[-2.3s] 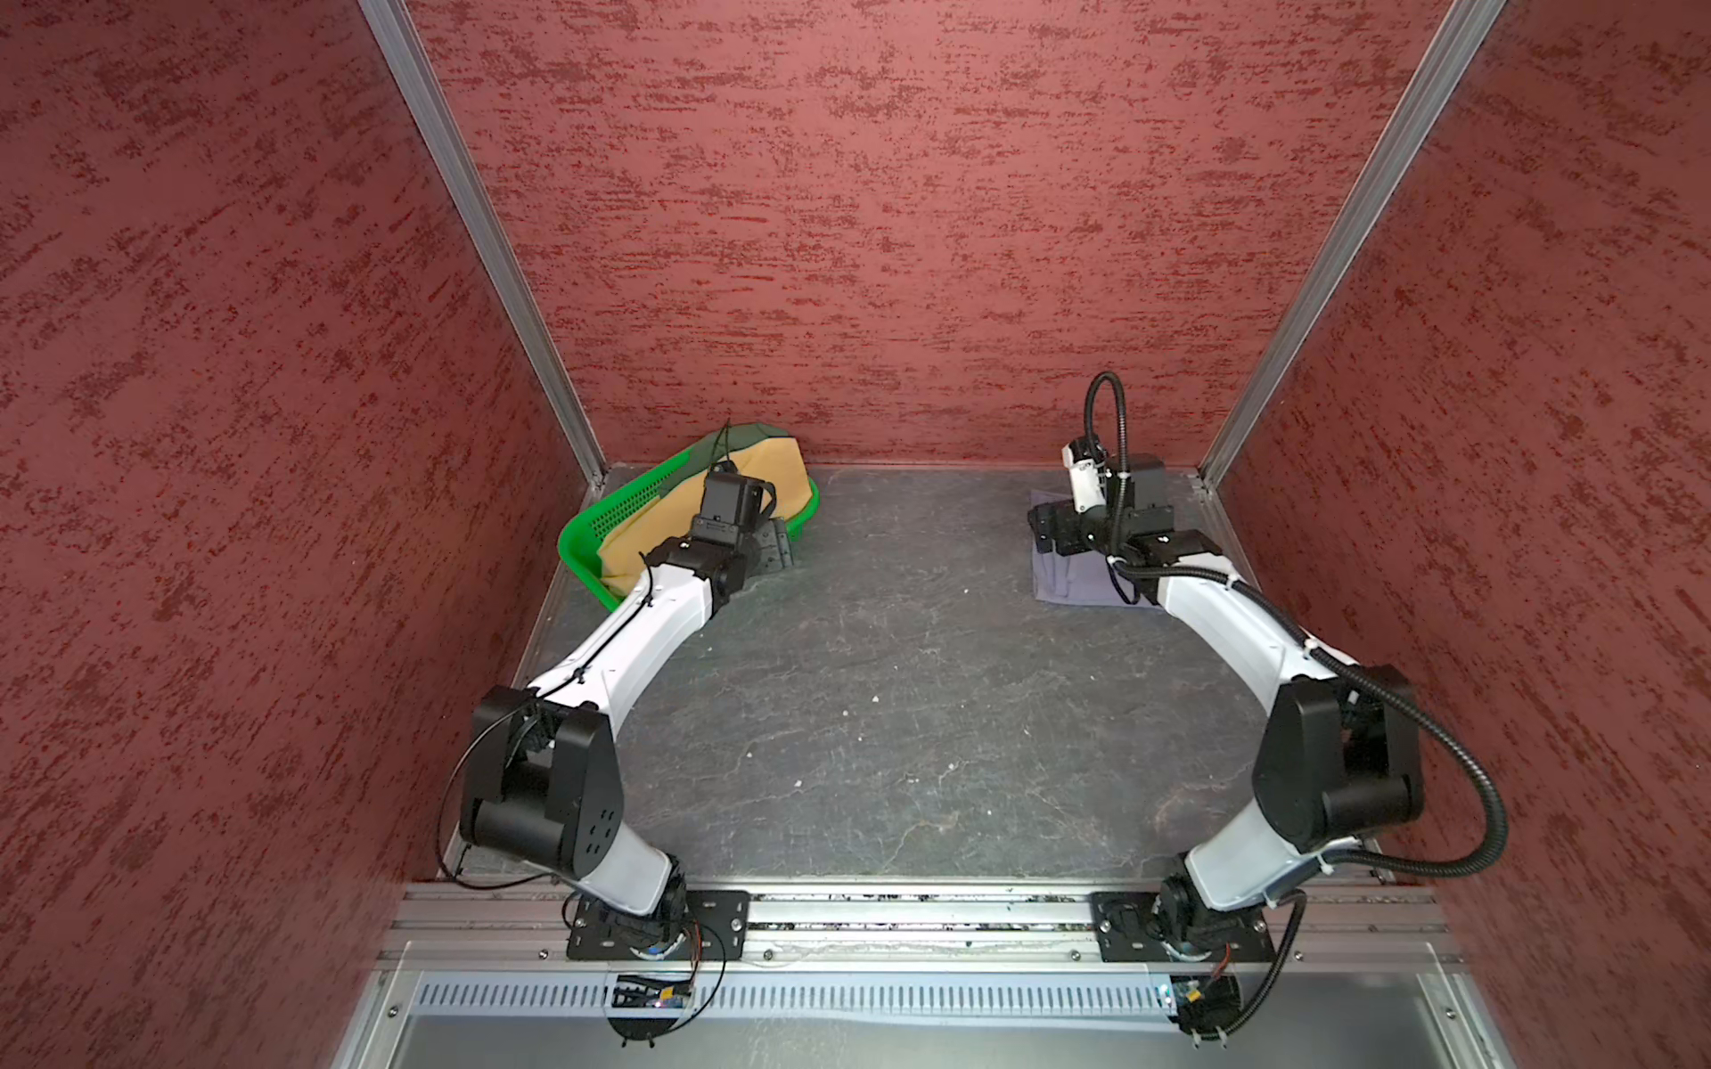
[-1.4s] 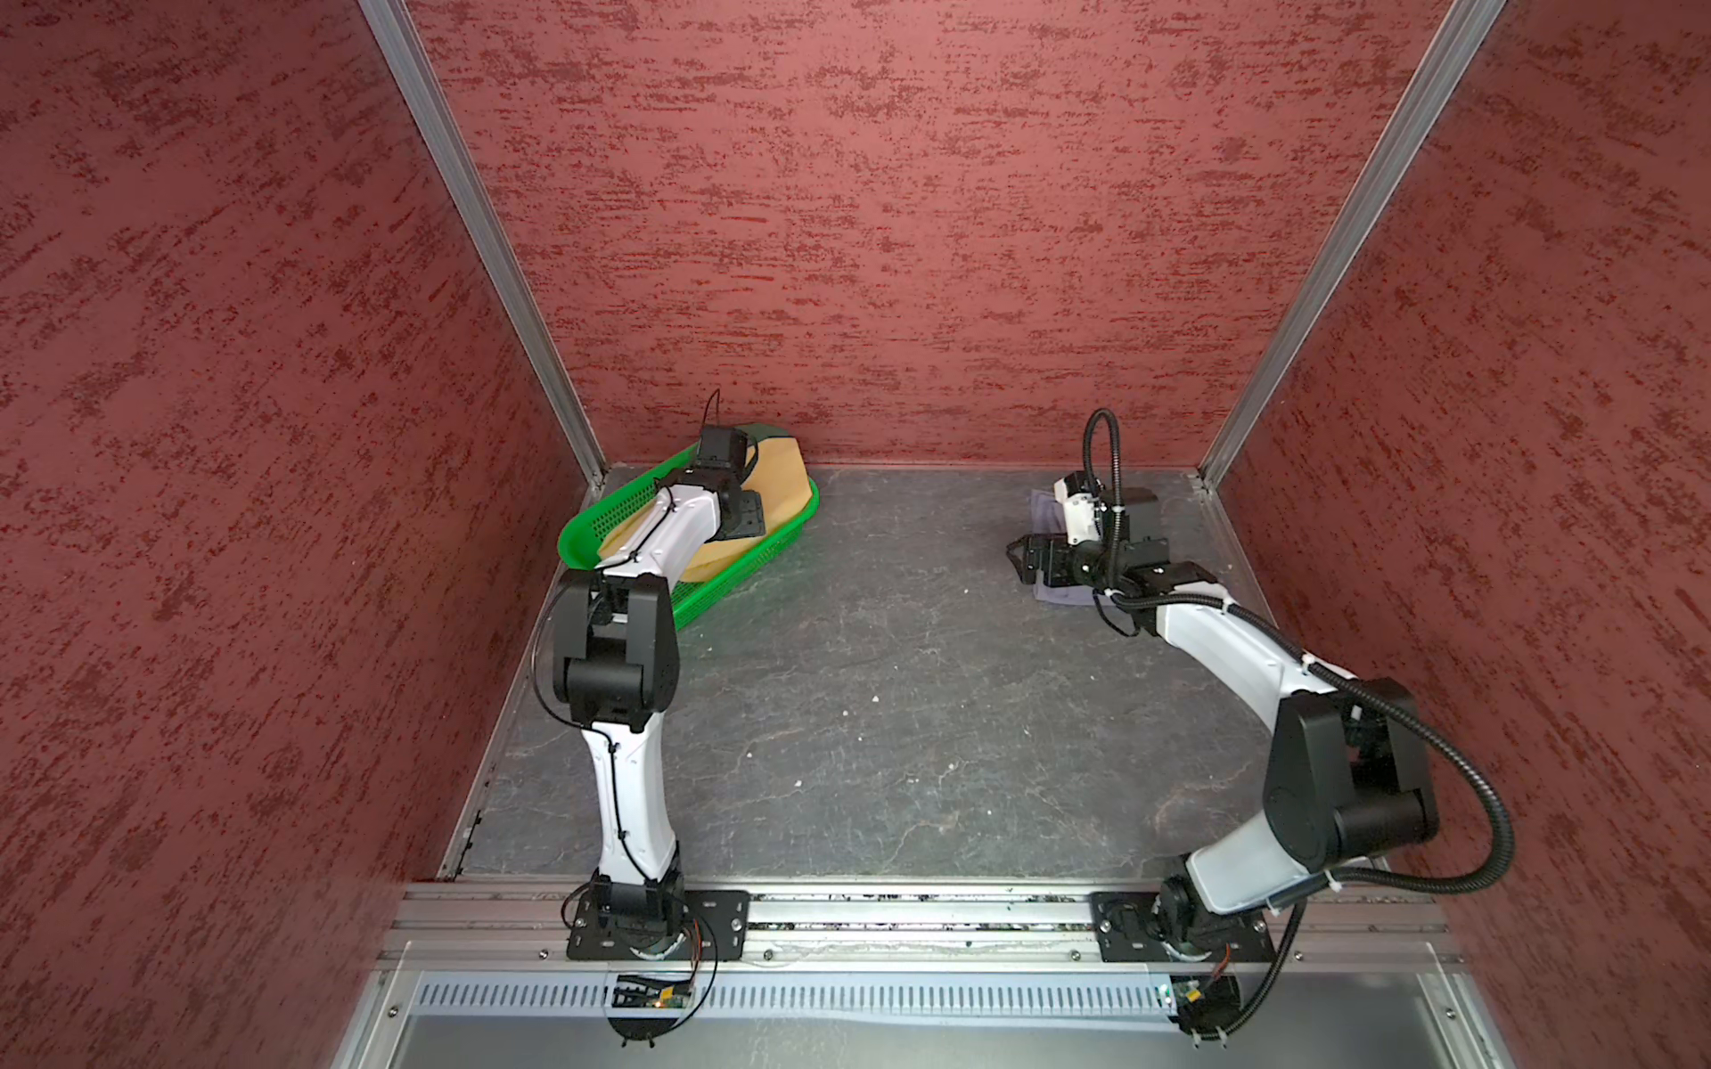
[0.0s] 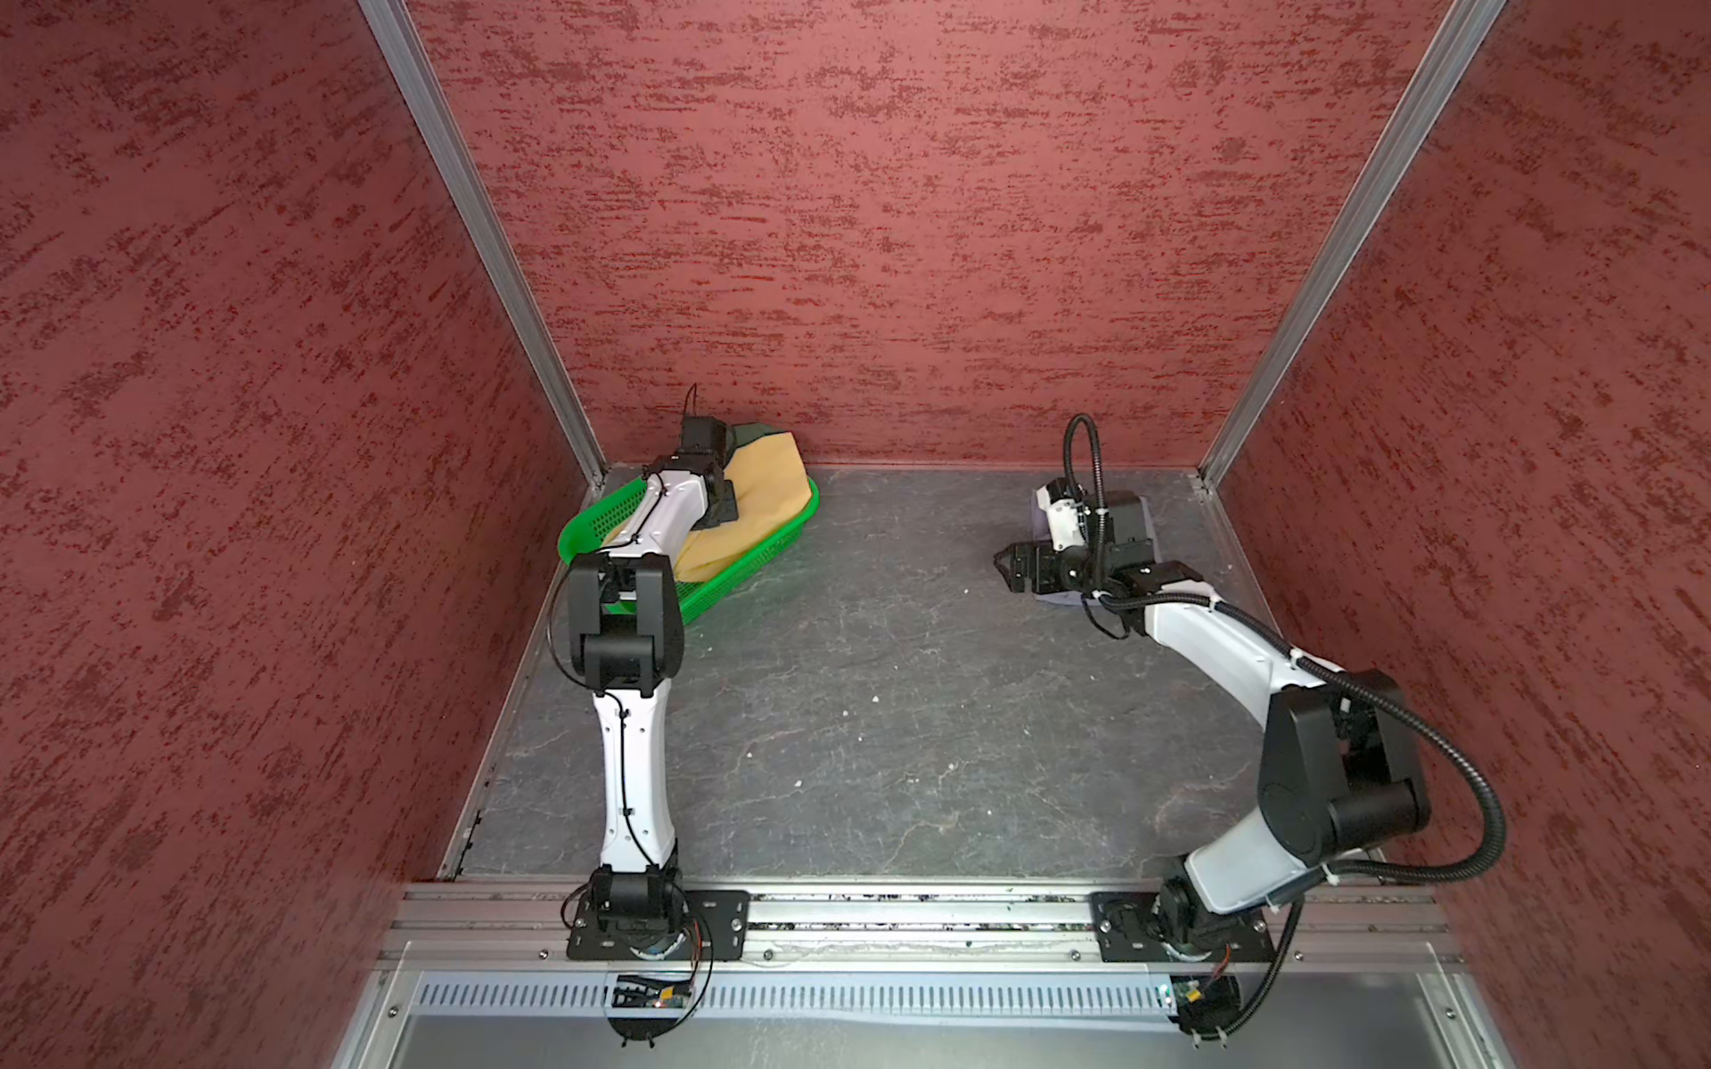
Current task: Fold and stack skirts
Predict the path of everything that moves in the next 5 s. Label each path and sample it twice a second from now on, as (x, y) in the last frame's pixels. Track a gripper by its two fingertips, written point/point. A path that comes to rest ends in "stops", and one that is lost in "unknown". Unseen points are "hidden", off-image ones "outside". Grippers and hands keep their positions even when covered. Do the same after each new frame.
tan skirt: (711, 508) (722, 499) (769, 523) (826, 555) (860, 586) (872, 599) (872, 599) (872, 599) (875, 600) (885, 602) (908, 607)
robot's left gripper: (699, 516)/(701, 516) (708, 466)/(709, 466) (795, 420)/(796, 420) (914, 455)/(915, 456) (984, 633)/(995, 640) (876, 566)/(939, 583) (733, 660)/(799, 649) (729, 677)/(790, 660) (744, 657)/(796, 643) (774, 642)/(780, 641) (799, 649)/(800, 649)
robot's right gripper: (996, 559)/(1048, 553) (1001, 558)/(1055, 552) (1046, 540)/(1110, 548) (1064, 538)/(1129, 549) (1081, 545)/(1147, 559) (1064, 572)/(1130, 583) (975, 616)/(1023, 607) (901, 685)/(939, 667) (875, 677)/(910, 663) (907, 672)/(908, 671) (994, 645)/(995, 645)

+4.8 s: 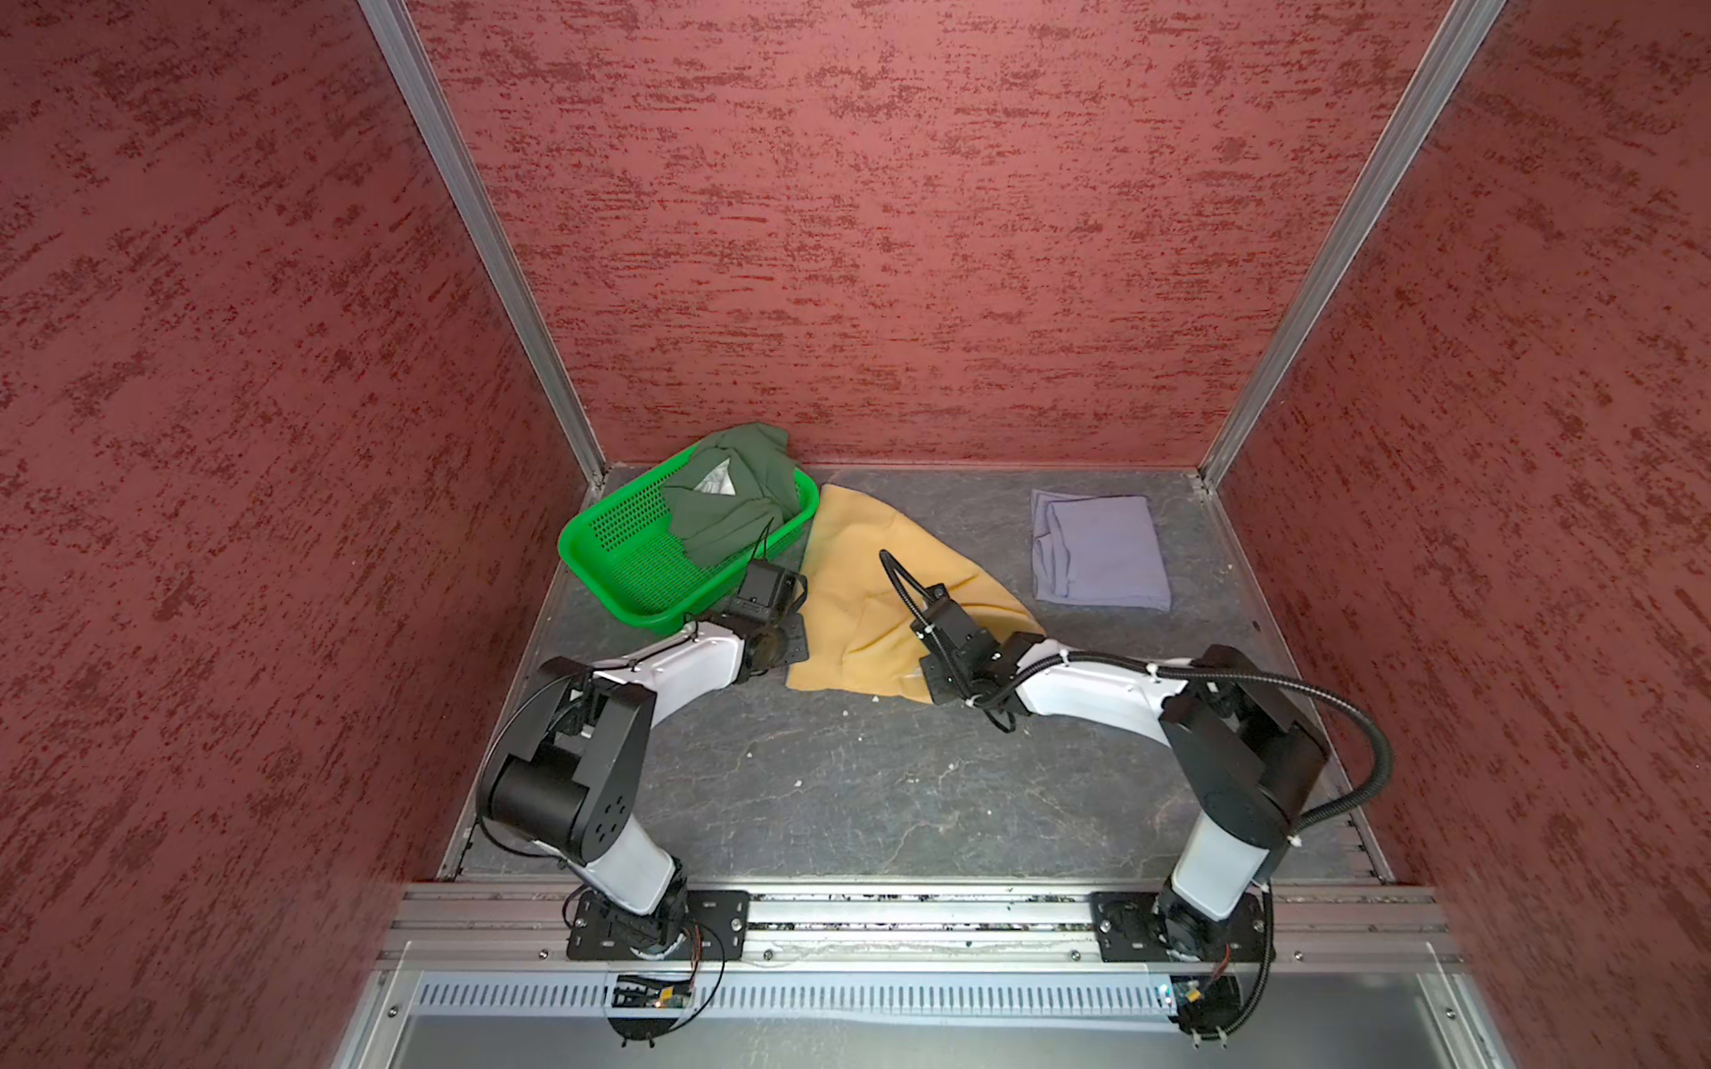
tan skirt: (890, 604) (935, 611) (944, 612) (944, 612) (944, 612) (944, 612) (944, 612) (946, 612) (962, 639) stops
robot's left gripper: (784, 643)/(785, 643) (809, 643)/(810, 643) (800, 633)/(805, 632) (791, 626)/(803, 624) (787, 630)/(799, 628) (785, 630)/(802, 628) (784, 630)/(803, 628) (787, 606)/(818, 606) (824, 545)/(880, 575) (863, 546)/(887, 597) (883, 557)/(884, 609)
robot's right gripper: (949, 661)/(950, 660) (1029, 642)/(1048, 638) (992, 644)/(1021, 637) (908, 692)/(933, 678) (931, 665)/(956, 656) (940, 689)/(962, 682) (946, 685)/(954, 683) (962, 664)/(963, 663) (1008, 677)/(1009, 676) (1021, 700)/(1021, 699) (1018, 703)/(1019, 701)

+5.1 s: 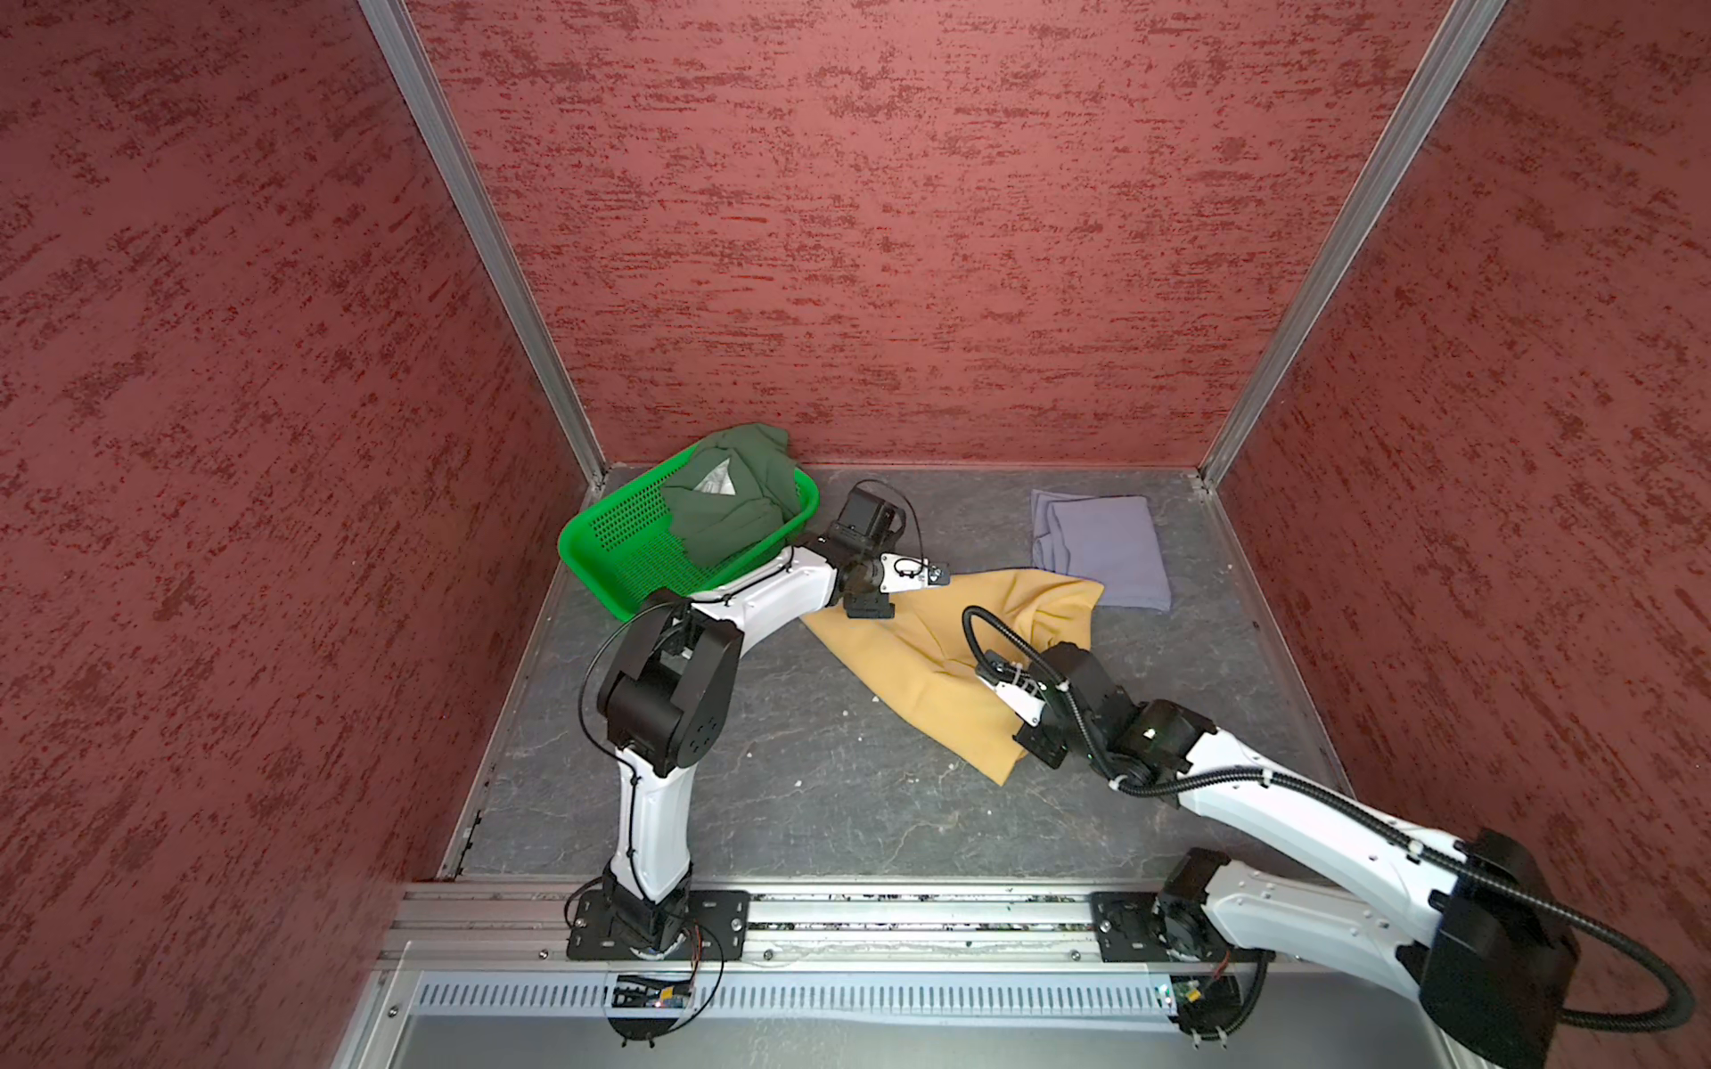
tan skirt: (965, 652) (965, 652) (965, 652) (965, 654) (965, 655) (965, 655) (964, 655) (962, 655) (961, 655) (960, 655) (917, 603)
robot's left gripper: (887, 553)/(886, 602) (893, 581)/(891, 602) (893, 591)/(893, 592) (900, 575)/(895, 606) (913, 594)/(908, 612) (899, 614)/(899, 615) (851, 602)/(851, 603) (868, 561)/(881, 594) (893, 600)/(899, 617) (891, 600)/(892, 601) (821, 494)/(822, 494)
robot's right gripper: (1018, 703)/(1019, 702) (1018, 701)/(1018, 700) (1018, 699)/(1019, 698) (1022, 698)/(1023, 697) (1026, 700)/(1027, 699) (1028, 695)/(1029, 693) (1018, 685)/(1019, 684) (1006, 682)/(1006, 680) (1004, 682)/(1004, 681) (1002, 679)/(1003, 678) (1020, 623)/(1021, 622)

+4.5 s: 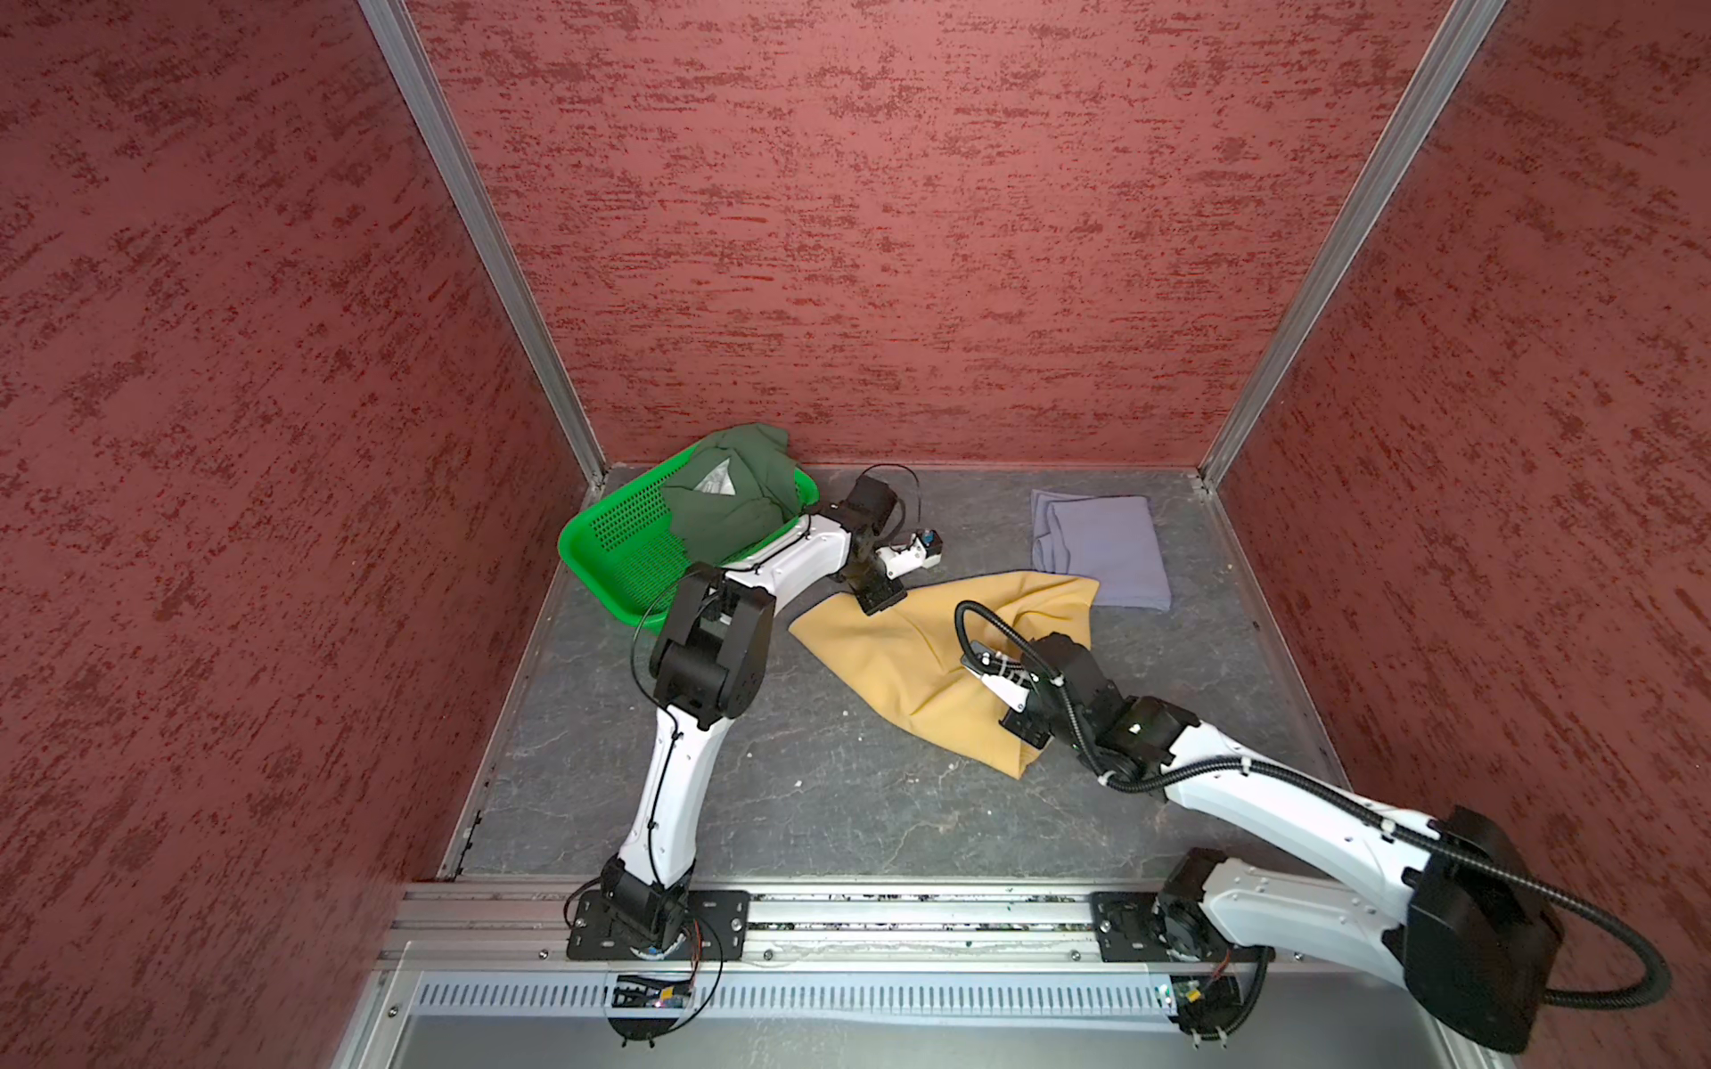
tan skirt: (960, 655) (917, 603) (900, 586) (928, 625) (941, 644) (941, 644) (941, 644) (938, 641) (934, 636) (933, 632) (929, 615)
robot's left gripper: (891, 600)/(892, 601) (821, 494)/(822, 494) (838, 506)/(839, 506) (860, 628)/(864, 629) (862, 655)/(884, 662) (837, 653)/(858, 671) (839, 664)/(853, 691) (841, 668)/(852, 691) (851, 671)/(852, 673) stops
robot's right gripper: (1002, 679)/(1003, 678) (1020, 623)/(1021, 622) (1045, 542)/(1046, 541) (1061, 584)/(1062, 583) stops

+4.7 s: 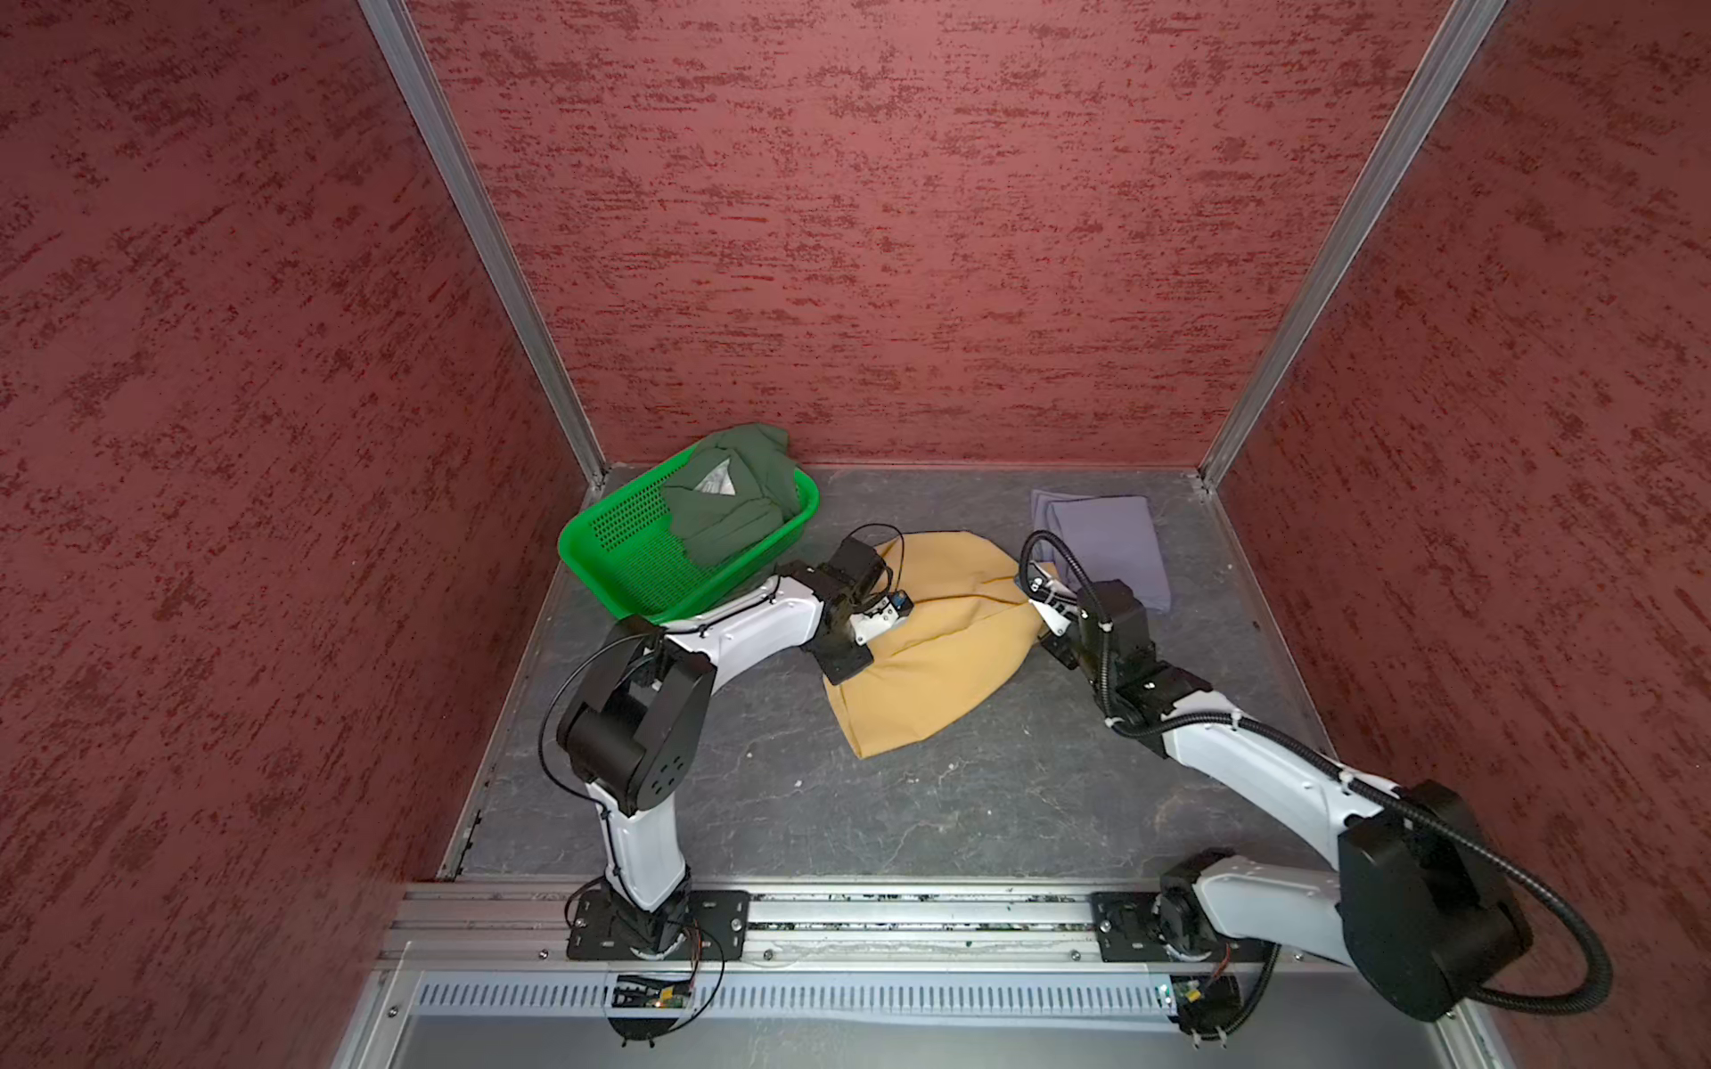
tan skirt: (933, 631) (927, 604) (921, 577) (914, 551) (942, 521) (962, 510) (953, 546) (973, 457) (938, 559) (910, 627) (905, 632)
robot's left gripper: (843, 657)/(848, 666) (838, 654)/(839, 656) (806, 547)/(807, 548) (795, 425)/(797, 426) (806, 395)/(808, 397) (781, 417)/(783, 418) (777, 425)/(779, 426) (811, 346)/(813, 347) (800, 494)/(801, 496) (741, 578)/(743, 579) (750, 560)/(752, 561)
robot's right gripper: (1062, 594)/(1063, 593) (1062, 594)/(1063, 593) (1075, 556)/(1077, 555) (1092, 502)/(1093, 501) (1118, 456)/(1120, 455) (1132, 444)/(1134, 443) (1092, 452)/(1094, 451) (1124, 407)/(1126, 406) (1089, 552)/(1091, 551) (1005, 674)/(1007, 673) (992, 683)/(993, 682)

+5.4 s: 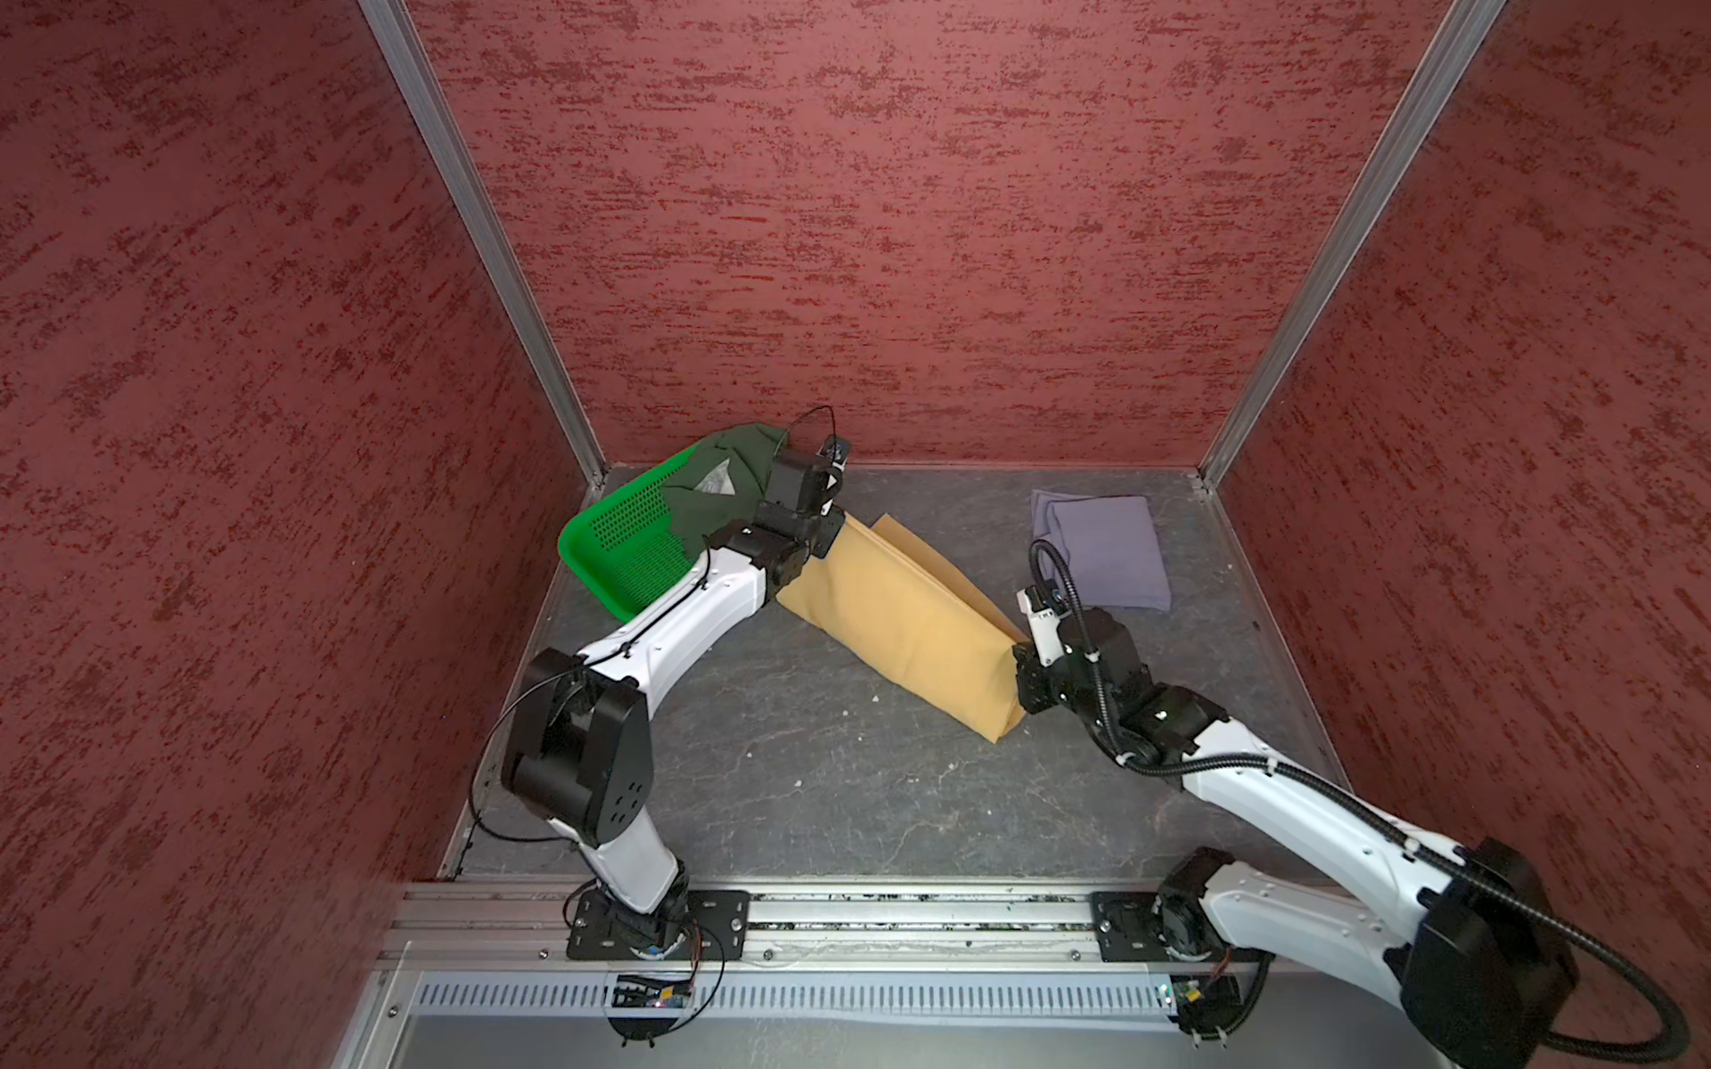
tan skirt: (914, 623) (926, 612) (938, 601) stops
robot's left gripper: (806, 500)/(807, 501) (850, 497)/(851, 498) (859, 490)/(861, 491) (864, 489)/(866, 490) (856, 503)/(871, 513) (849, 513)/(878, 534) (884, 547)/(916, 569) (880, 593)/(911, 611) (862, 602)/(893, 617) (941, 606)/(963, 639) (1026, 669)/(1029, 709)
robot's right gripper: (1017, 650)/(1018, 650) (1045, 642)/(1046, 641) (1057, 614)/(1059, 613) (1065, 595)/(1066, 594) (1057, 603)/(1067, 600) (1054, 586)/(1081, 579) (1028, 602)/(1032, 603) (1027, 653)/(1030, 654) (1027, 653)/(1041, 657) (1051, 606)/(1069, 611) (1072, 623)/(1084, 627)

